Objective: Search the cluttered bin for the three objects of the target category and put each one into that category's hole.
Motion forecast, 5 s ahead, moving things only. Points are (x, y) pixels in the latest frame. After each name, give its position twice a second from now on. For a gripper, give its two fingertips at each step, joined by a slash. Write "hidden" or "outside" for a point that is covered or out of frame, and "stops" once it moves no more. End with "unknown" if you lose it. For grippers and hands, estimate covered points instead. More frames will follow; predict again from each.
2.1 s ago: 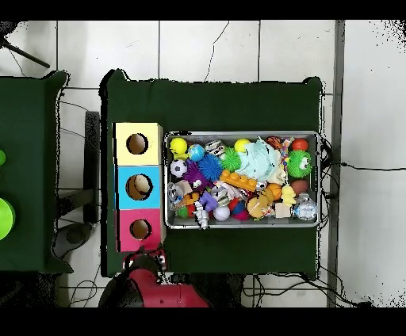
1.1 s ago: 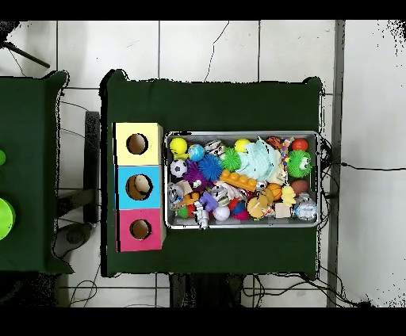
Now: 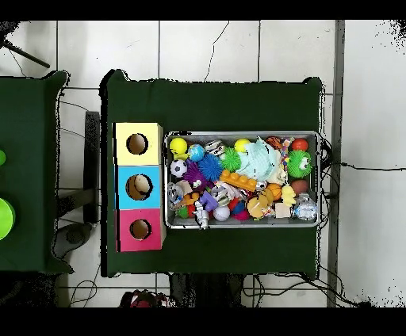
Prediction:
gripper: (150, 290)/(162, 292) (155, 281)/(166, 282) (156, 277)/(167, 277) (165, 271)/(176, 271) (180, 274)/(191, 273) (190, 268)/(202, 267) (194, 256)/(205, 254) (198, 247)/(209, 245) (196, 235)/(208, 233) (195, 232)/(207, 229) (191, 226)/(203, 224)

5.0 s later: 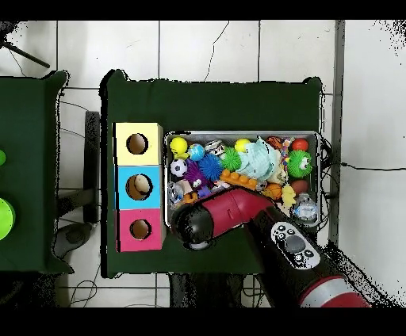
gripper: (191, 226)/(203, 224) (185, 213)/(198, 210) (190, 198)/(202, 195) (206, 190)/(218, 186) (227, 191)/(239, 188) (243, 197)/(256, 194) (235, 203)/(247, 200) (228, 205)/(239, 201) (239, 206)/(250, 201) (255, 198)/(267, 194) (258, 196)/(271, 191)

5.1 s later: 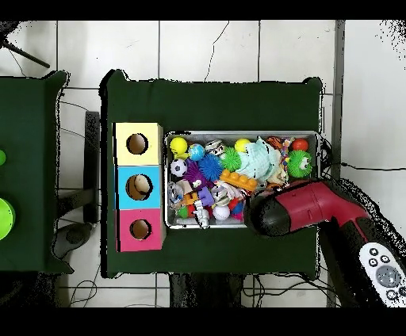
gripper: (259, 195)/(271, 190) (258, 197)/(269, 191) (257, 205)/(267, 199) (266, 208)/(277, 203) (277, 212)/(289, 208) (273, 214)/(284, 211) (263, 217)/(274, 213) stops

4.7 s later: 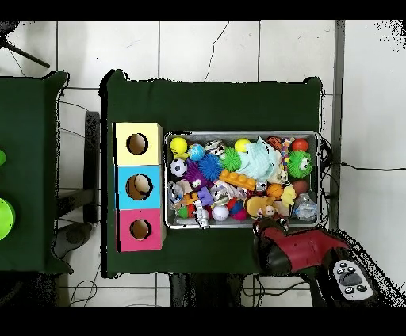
toy hamburger: (256, 206) (256, 205) (256, 205) (255, 204) (251, 200) (247, 196) (245, 193) (246, 194) (248, 196) stops
small blonde doll: (268, 210) (269, 210) (269, 209) (268, 209) (264, 206) (260, 205) (253, 204) (253, 208) (258, 210) stops
gripper: (264, 216)/(275, 212) (264, 214)/(276, 211) (265, 214)/(276, 210) (265, 214)/(276, 210) (260, 208)/(260, 208) (258, 205)/(258, 205) (242, 207)/(242, 207) (236, 214)/(236, 214) (226, 225)/(226, 225) stops

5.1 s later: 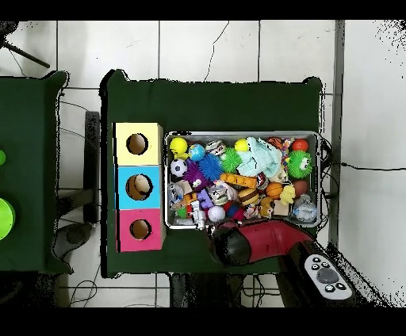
gripper: (225, 223)/(225, 223) (235, 222)/(235, 222) (244, 226)/(244, 226) (236, 224)/(248, 222) (233, 220)/(245, 217) (239, 204)/(251, 202) (246, 188)/(258, 185) (249, 192)/(261, 189) (251, 205)/(263, 201) (257, 220)/(268, 217) (247, 215)/(258, 211)

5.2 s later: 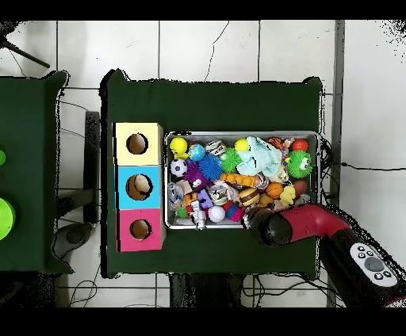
gripper: (245, 214)/(256, 211) (249, 214)/(249, 214) (247, 216)/(247, 216) (240, 217)/(240, 217) (239, 211)/(239, 211) (237, 205)/(237, 205) (241, 194)/(241, 194) (253, 188)/(253, 188) (250, 186)/(259, 184) (248, 187)/(260, 184) (244, 192)/(256, 189)

